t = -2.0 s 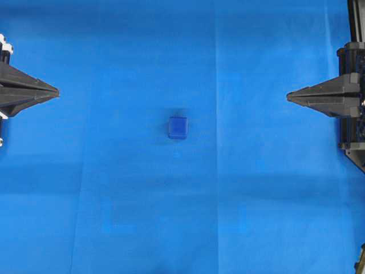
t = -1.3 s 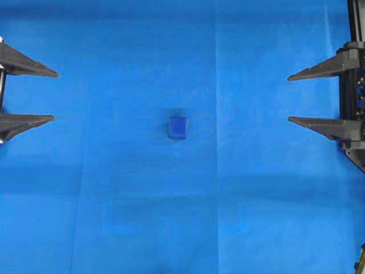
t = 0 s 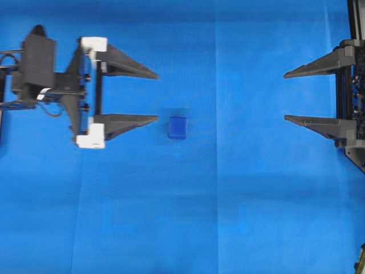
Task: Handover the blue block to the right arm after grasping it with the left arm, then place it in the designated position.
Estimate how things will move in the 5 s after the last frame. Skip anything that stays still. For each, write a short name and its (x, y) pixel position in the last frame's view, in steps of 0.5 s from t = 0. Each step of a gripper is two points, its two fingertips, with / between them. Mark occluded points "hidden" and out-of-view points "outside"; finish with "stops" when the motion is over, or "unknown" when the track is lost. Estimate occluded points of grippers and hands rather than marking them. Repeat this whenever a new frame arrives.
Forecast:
robot's left gripper: (156, 71)/(154, 123) (195, 68)/(195, 120) (193, 80)/(194, 128) (188, 89)/(188, 135) (194, 88)/(192, 134) (194, 88)/(192, 134) (194, 88)/(192, 134) (192, 90)/(191, 135) (186, 102)/(186, 144) (187, 111)/(187, 149) (183, 113)/(184, 149)
robot's right gripper: (291, 124)/(287, 70) (291, 124)/(287, 70) (290, 124)/(286, 70) (289, 125)/(285, 72) (287, 126)/(283, 73) (287, 126)/(283, 73) (287, 126)/(283, 74) (286, 126)/(282, 74) (283, 127)/(279, 76) (281, 128)/(277, 77) (279, 129)/(276, 78)

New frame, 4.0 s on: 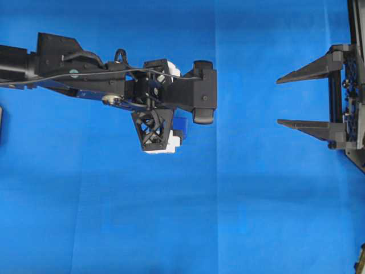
blue block: (178, 128) (178, 128) (178, 128) (178, 128) (176, 128) (170, 126) (170, 120) (170, 112) (171, 110) stops
robot's left gripper: (186, 103)/(186, 144) (187, 111)/(187, 149) (183, 113)/(184, 149) (184, 117)/(185, 146) (184, 125)/(184, 145) (177, 122)/(177, 143) (178, 114)/(178, 138) (180, 103)/(180, 129) stops

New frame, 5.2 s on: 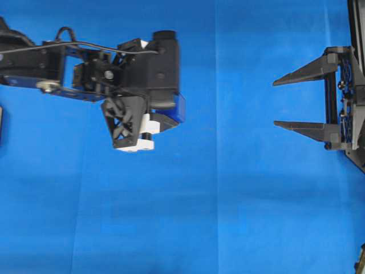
blue block: (170, 107) (162, 106) (154, 104) (149, 103) stops
robot's left gripper: (181, 100)/(180, 127) (167, 90)/(166, 119) (160, 91)/(158, 120) stops
robot's right gripper: (278, 129)/(275, 78) (279, 129)/(275, 78) (279, 128)/(275, 77) (279, 128)/(275, 77) (279, 130)/(279, 75) (277, 127)/(281, 91) (276, 126)/(281, 96) (276, 125)/(281, 96) (276, 125)/(281, 96) (275, 126)/(280, 96) (242, 127)/(241, 99)

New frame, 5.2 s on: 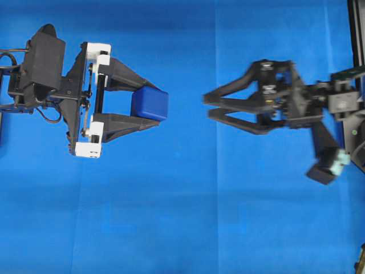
blue block: (149, 104) (149, 104) (149, 104) (149, 104) (149, 104) (149, 105) (178, 105) (212, 103) (229, 103) stops
robot's left gripper: (160, 92)/(158, 122) (160, 93)/(158, 122) (160, 93)/(158, 122) (160, 93)/(158, 122) (160, 93)/(158, 122) (161, 82)/(157, 135) (161, 82)/(157, 135) (161, 82)/(157, 135) (161, 82)/(157, 135) (161, 84)/(157, 137) (161, 88)/(156, 141)
robot's right gripper: (214, 128)/(208, 101) (159, 129)/(143, 103) (149, 128)/(133, 102) (146, 115)/(136, 101) (146, 115)/(137, 101) (146, 114)/(137, 100) (172, 115)/(164, 101) (214, 109)/(208, 95) (223, 110)/(218, 95) (223, 119)/(219, 92) (223, 120)/(221, 93)

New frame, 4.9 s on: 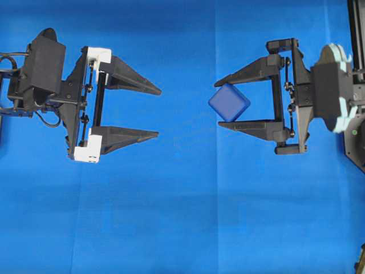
blue block: (229, 103) (232, 102) (232, 102) (232, 102) (233, 102) (237, 104) (244, 107) (236, 110) (219, 117) (202, 124) (184, 126)
robot's right gripper: (222, 120)/(220, 92) (224, 120)/(222, 92) (224, 119)/(223, 92) (224, 120)/(223, 92) (225, 119)/(223, 92) (232, 122)/(231, 96) (236, 123)/(236, 98) (236, 123)/(236, 98) (231, 126)/(231, 102) (199, 140)/(198, 118) (180, 142)/(180, 122)

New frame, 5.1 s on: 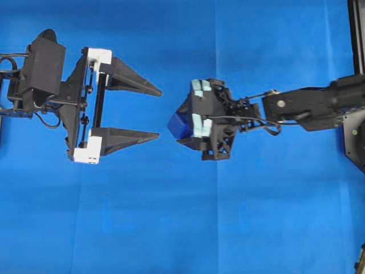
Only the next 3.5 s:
blue block: (181, 126) (171, 127) (171, 127) (177, 127) (184, 128) (191, 128) stops
robot's right gripper: (177, 141)/(177, 121) (166, 144)/(166, 125) (166, 143)/(166, 125) (166, 150)/(167, 117) (166, 144)/(168, 113) (188, 126)/(191, 89) (225, 107)/(230, 66) (233, 105)/(238, 63)

